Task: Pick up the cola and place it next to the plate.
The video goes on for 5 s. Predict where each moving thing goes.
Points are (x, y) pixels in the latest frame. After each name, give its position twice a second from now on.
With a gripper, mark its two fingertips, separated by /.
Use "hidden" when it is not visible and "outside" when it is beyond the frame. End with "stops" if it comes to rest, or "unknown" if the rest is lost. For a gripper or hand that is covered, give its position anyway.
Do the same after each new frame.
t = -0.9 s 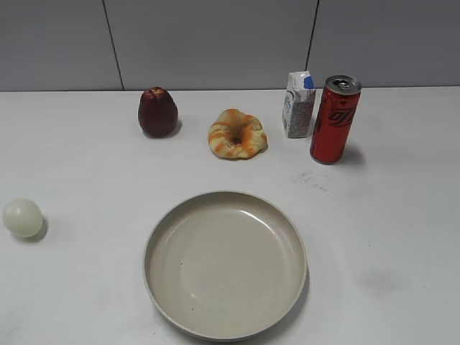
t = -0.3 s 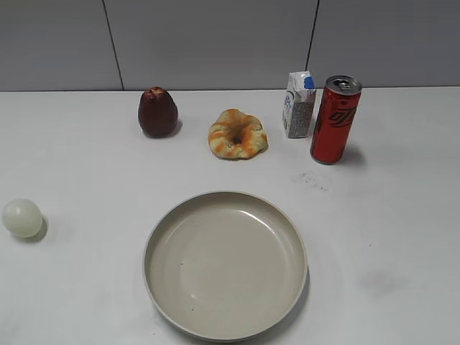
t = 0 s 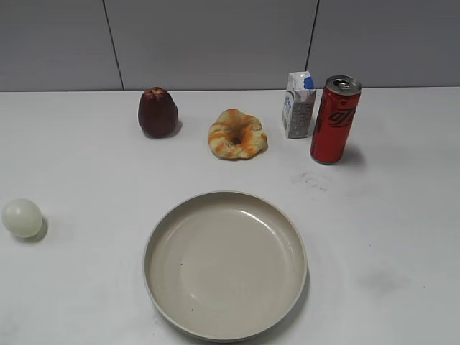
red cola can: (336, 119) (336, 119) (336, 119) (336, 119) (336, 119) (336, 119) (327, 95) (264, 102) (232, 130) (230, 144) (232, 150)
black robot gripper: outside outside (439, 31)/(459, 24) (362, 49)/(402, 41) (323, 84)/(369, 76) (320, 103)/(360, 96) (308, 82)/(349, 75) (243, 91)/(284, 79) (210, 118)/(249, 104) (205, 124)/(245, 111) (202, 115)/(243, 105)

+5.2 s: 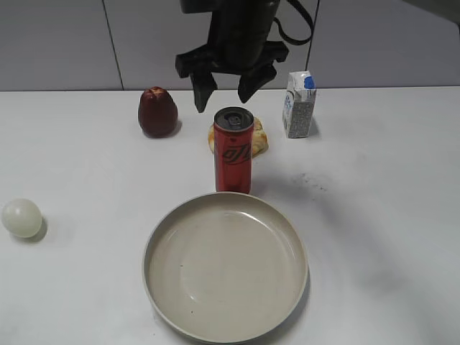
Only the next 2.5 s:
black robot gripper: (201, 112)/(243, 102) (266, 64)/(306, 64) (361, 34)/(396, 32) (429, 12)/(459, 9) outside outside

